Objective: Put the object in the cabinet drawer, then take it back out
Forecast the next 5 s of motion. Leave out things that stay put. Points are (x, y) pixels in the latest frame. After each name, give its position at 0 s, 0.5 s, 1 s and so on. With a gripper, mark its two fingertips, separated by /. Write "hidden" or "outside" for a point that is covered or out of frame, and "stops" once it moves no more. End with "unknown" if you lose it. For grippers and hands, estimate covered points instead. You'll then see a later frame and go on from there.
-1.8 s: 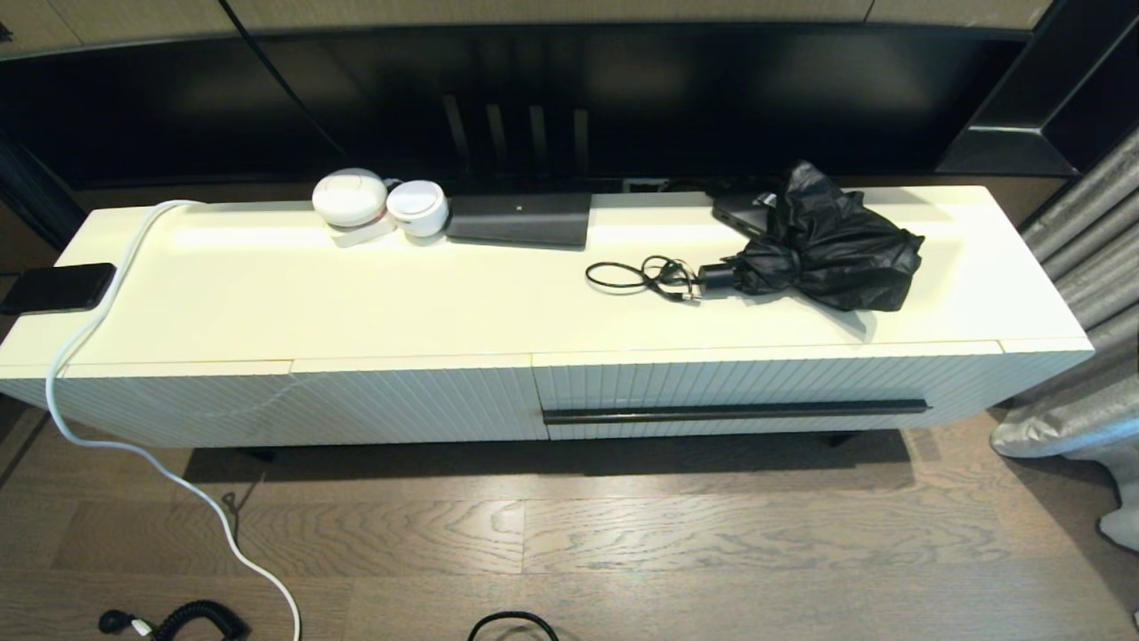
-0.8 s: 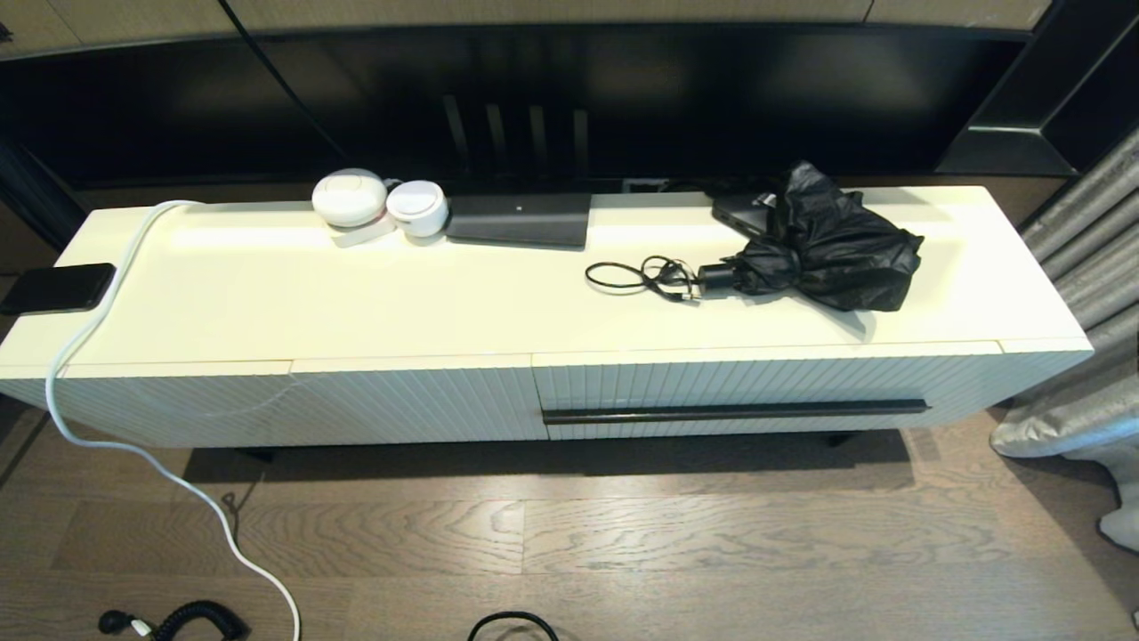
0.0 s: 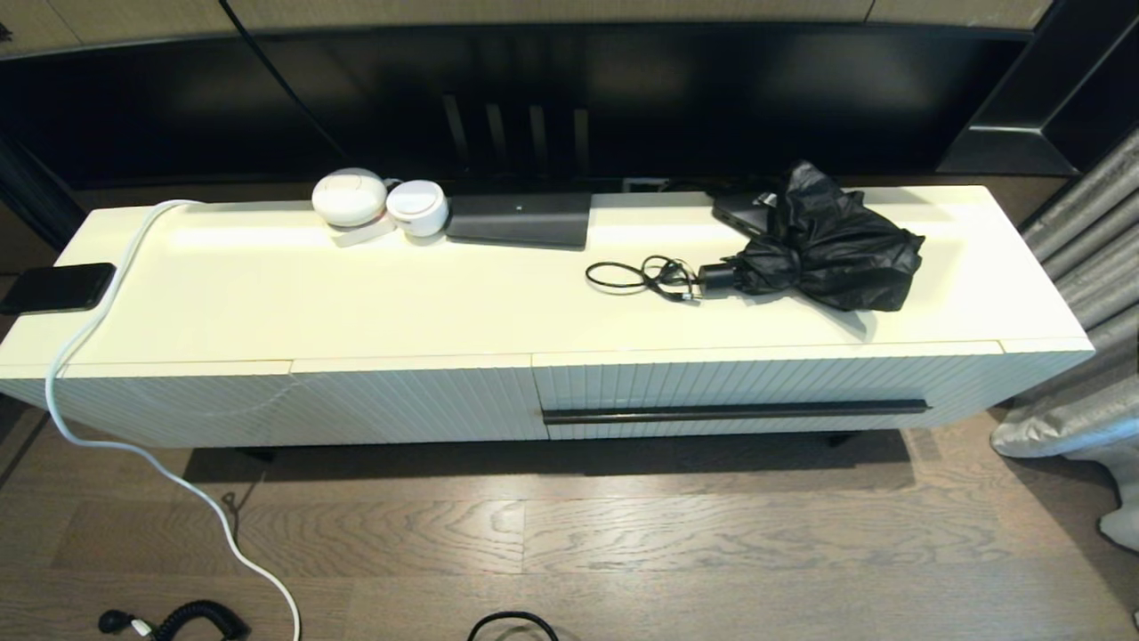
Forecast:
robot's right gripper: outside (993, 465)/(995, 462) (826, 427)/(827, 425) (776, 448)/(777, 446) (748, 450)/(749, 448) (737, 445)/(737, 444) (732, 450)/(736, 426) (733, 476)/(737, 420) (721, 486)/(724, 417) (710, 486)/(714, 415) (701, 476)/(707, 406)

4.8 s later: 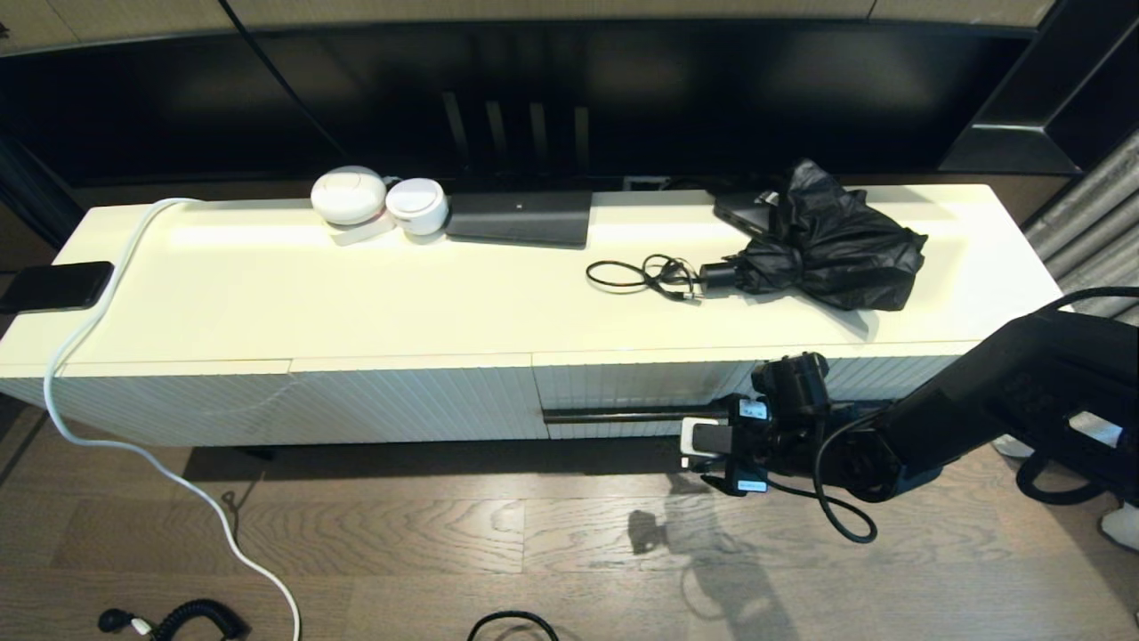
cream drawer with black handle: (758, 392) (758, 392) (758, 392) (758, 392) (759, 393) (761, 397) (765, 405) stops
robot's right gripper: (702, 476)/(707, 406) (700, 473)/(706, 404) (698, 469)/(704, 402) (699, 474)/(704, 406) (705, 493)/(708, 422) (712, 514)/(712, 441) (715, 536)/(715, 460) (726, 558)/(722, 477) (732, 556)/(730, 471) (770, 541)/(771, 445) (857, 560)/(854, 459)

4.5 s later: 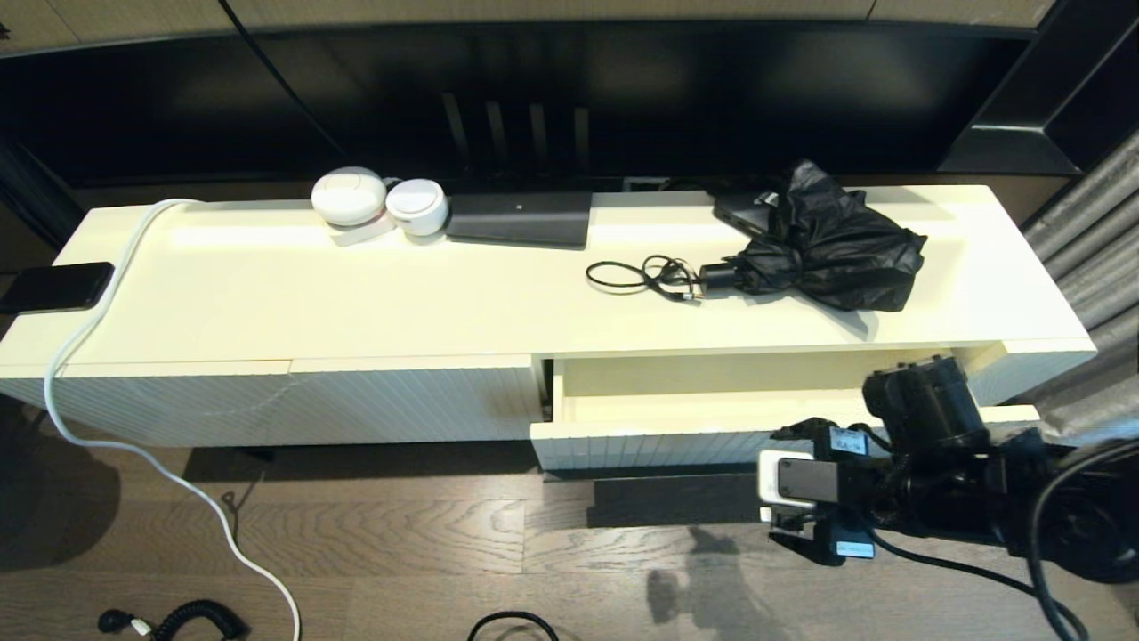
robot's right gripper: (775, 542)/(776, 444) (859, 556)/(857, 461) (843, 461)/(843, 458) (776, 407)/(776, 405) (760, 387)/(760, 385) (757, 372)/(757, 370) (753, 372)/(753, 370) (761, 385)/(761, 384) (768, 401)/(768, 399) (777, 422)/(777, 421) (789, 455)/(788, 453)

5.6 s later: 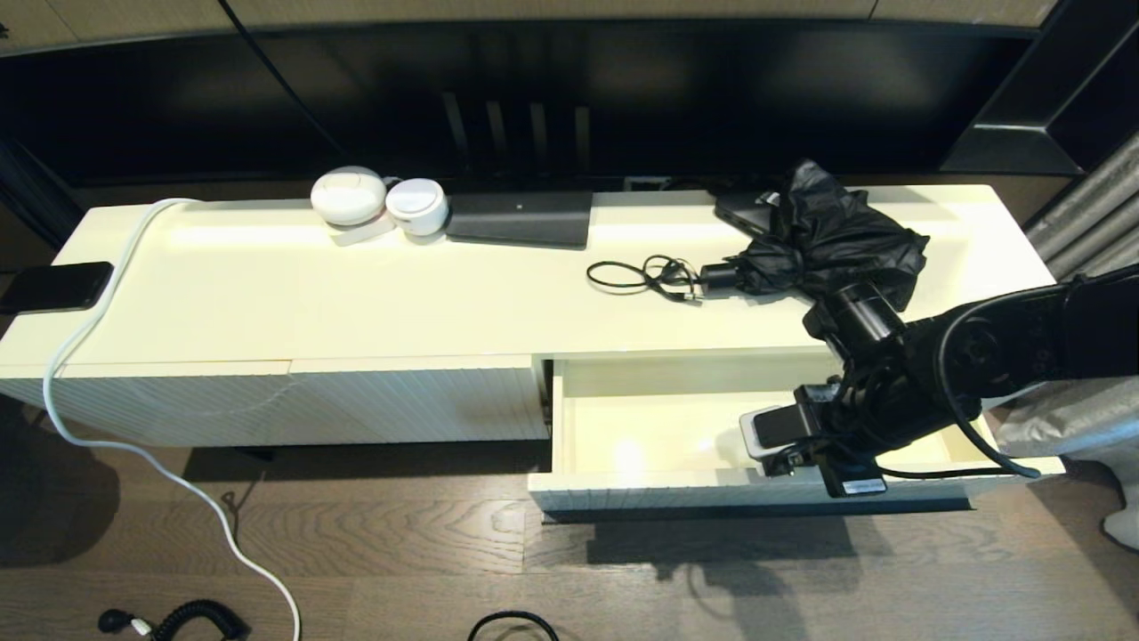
robot's right gripper: (796, 474)/(795, 473) (802, 497)/(802, 495) (801, 503)/(801, 501) (793, 482)/(792, 480) (826, 421)/(826, 419) (890, 340)/(890, 338) (890, 326)/(890, 277) (859, 323)/(857, 247) (837, 304)/(835, 226) (825, 292)/(826, 215) (817, 287)/(820, 211)

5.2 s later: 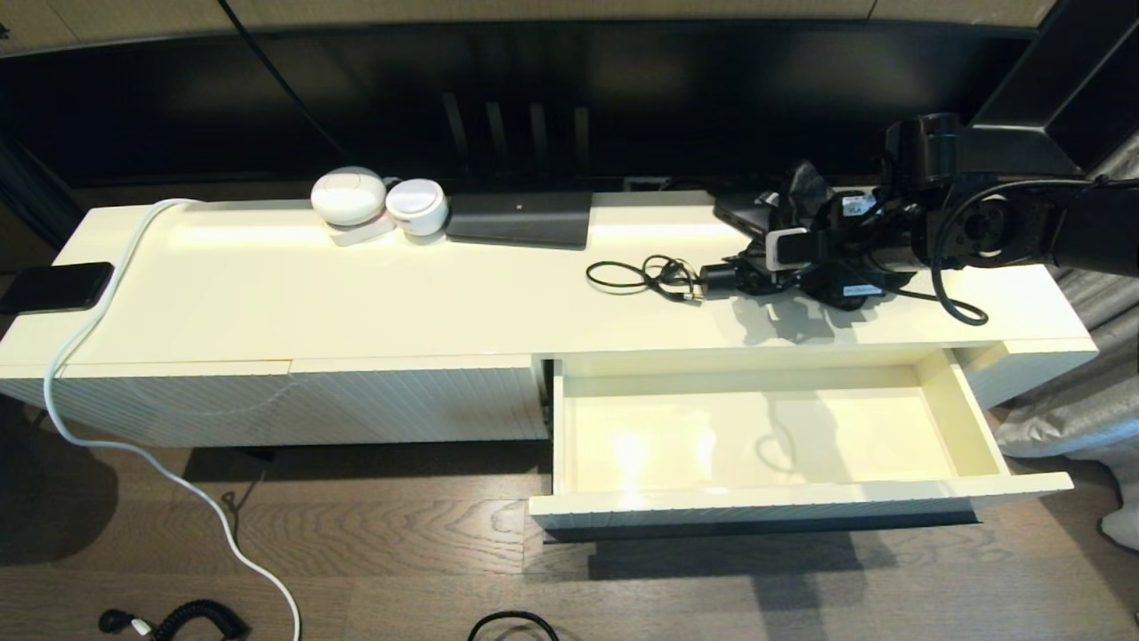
black folding umbrella: (824, 251) (820, 251) (826, 254) (851, 262) (880, 305) (886, 372) (856, 408) (820, 418) (794, 418) (776, 420) (770, 422)
robot's right gripper: (816, 288)/(818, 213) (816, 270)/(817, 238) (822, 272)/(822, 245) (849, 276)/(850, 247) (894, 333)/(896, 299) (913, 396)/(913, 360) (882, 437)/(880, 403) (830, 439)/(829, 410) (797, 429)/(796, 402) (785, 429)/(785, 402) (782, 442)/(782, 384)

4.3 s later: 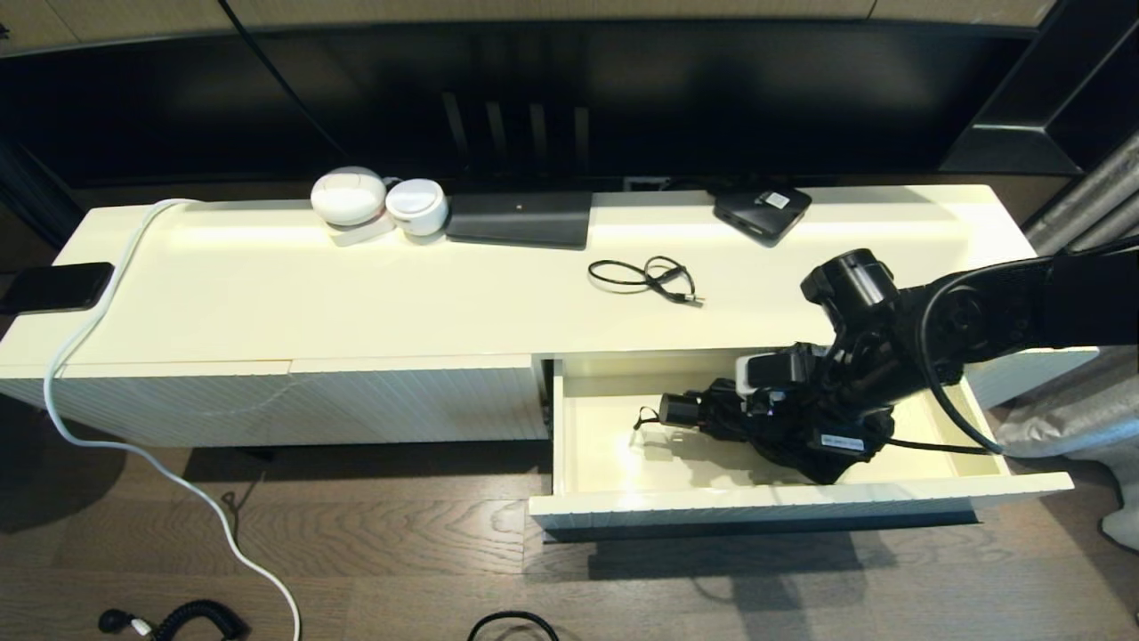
robot's right gripper: (790, 429)/(789, 403) (781, 437)/(781, 393) (788, 433)/(789, 364) (804, 403)/(820, 318) (767, 348)/(814, 272) (683, 316)/(750, 272) (646, 330)/(715, 296) (646, 334)/(712, 302) (651, 317)/(715, 284) (650, 300)/(714, 267) (651, 295)/(714, 265)

